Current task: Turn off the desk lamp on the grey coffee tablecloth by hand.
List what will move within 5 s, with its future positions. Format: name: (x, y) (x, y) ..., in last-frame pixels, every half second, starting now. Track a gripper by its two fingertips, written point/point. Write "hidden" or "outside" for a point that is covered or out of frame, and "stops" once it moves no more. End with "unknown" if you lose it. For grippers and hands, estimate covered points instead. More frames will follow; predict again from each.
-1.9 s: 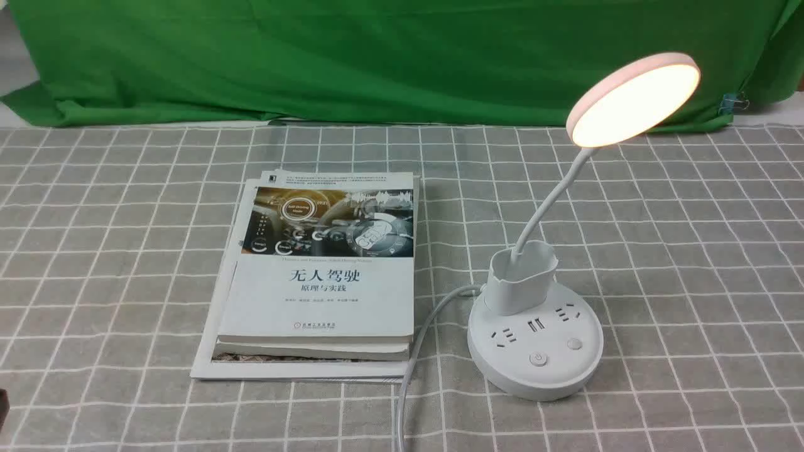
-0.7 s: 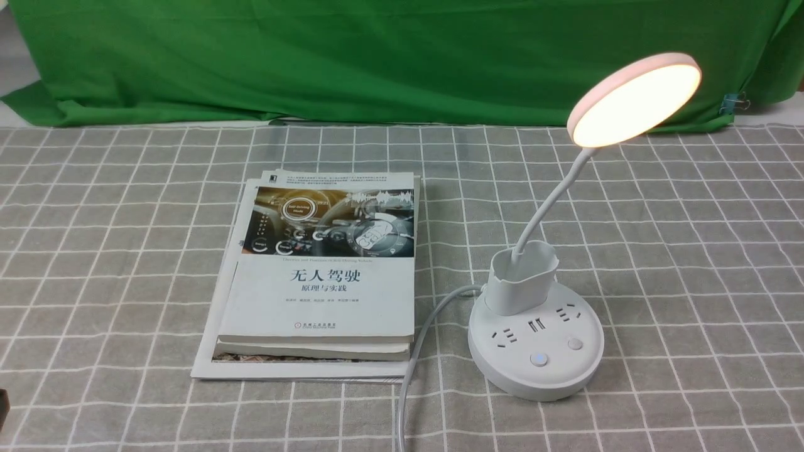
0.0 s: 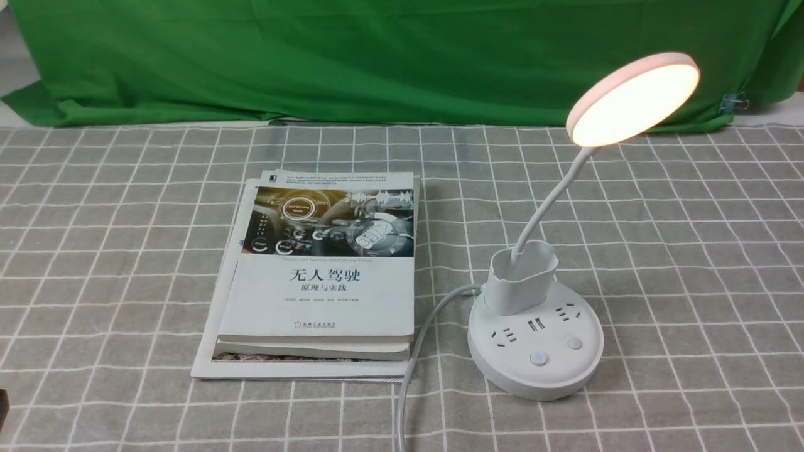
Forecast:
robot's right gripper: outside (768, 340)/(777, 342) (713, 361)/(718, 361) (633, 341)/(636, 340) (599, 336)/(603, 336) (581, 322)/(584, 321) (559, 335)/(562, 334) (568, 310)/(571, 309) (574, 337)/(578, 336) (592, 320)/(595, 320) (586, 326)/(589, 326)

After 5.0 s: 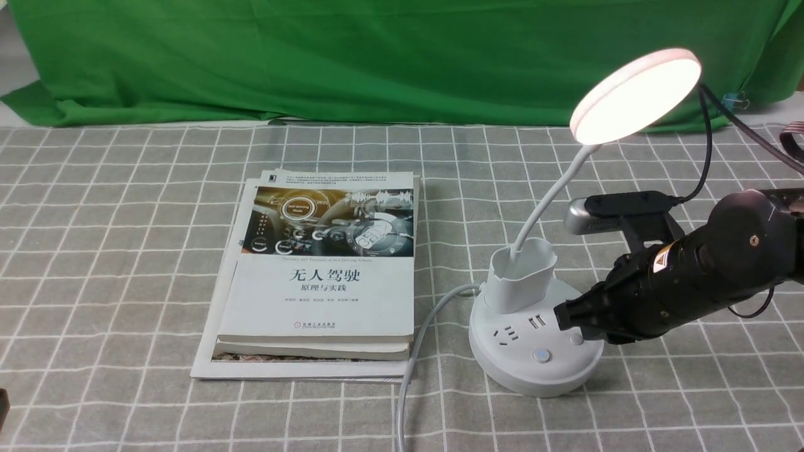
robot's right gripper: (586, 326)/(589, 326) (576, 333)/(579, 333) (566, 329)/(570, 328) (671, 275)/(675, 274) (794, 264)/(799, 263) outside outside stops

